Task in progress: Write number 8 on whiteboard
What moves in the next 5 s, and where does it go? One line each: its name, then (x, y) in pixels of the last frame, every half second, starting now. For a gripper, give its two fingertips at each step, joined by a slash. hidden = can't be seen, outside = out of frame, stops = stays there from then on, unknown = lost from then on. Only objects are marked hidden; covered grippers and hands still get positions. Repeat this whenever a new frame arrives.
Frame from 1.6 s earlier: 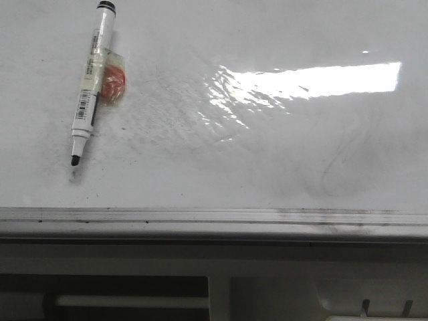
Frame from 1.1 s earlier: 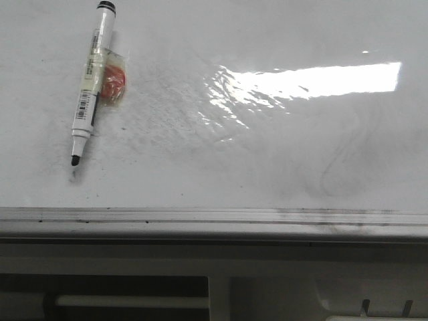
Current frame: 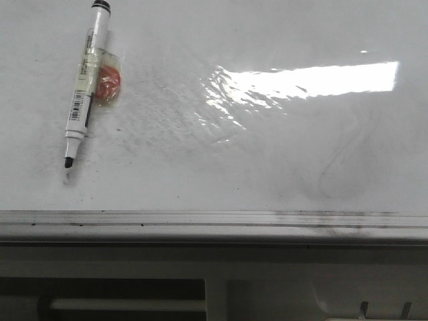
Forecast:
white marker with taped red magnet: (92, 83) (92, 83) (92, 83) (98, 58) (121, 6) (176, 5) (231, 4) hidden hidden (325, 1) (323, 12)
left gripper: outside outside outside (106, 104)/(82, 41) (114, 68)/(115, 41) outside outside outside outside outside outside

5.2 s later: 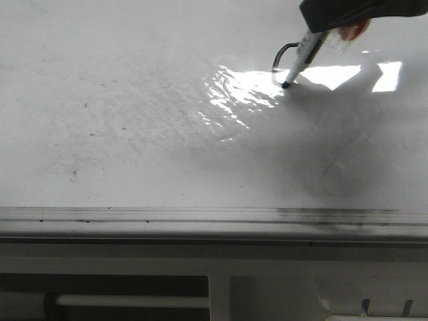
white marker with taped red magnet: (324, 19) (345, 59) (324, 3) (327, 2) hidden (226, 4) (191, 4) (171, 6) (166, 7) (164, 11) (145, 19)
left gripper: outside outside outside outside outside outside (96, 58)/(123, 28) (184, 44)/(182, 21) (203, 43)/(195, 22) (193, 59)/(184, 37) (159, 76)/(150, 56)
right gripper: (306, 20)/(317, 9) (324, 68)/(334, 54) outside outside outside outside outside outside outside outside outside

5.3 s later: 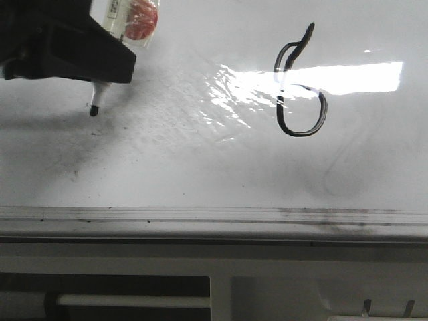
white marker with taped red magnet: (118, 19) (134, 51) (150, 83) stops
left gripper: (132, 68)/(123, 51) (152, 94)/(154, 60) (173, 120)/(186, 68) outside outside outside outside outside outside outside outside

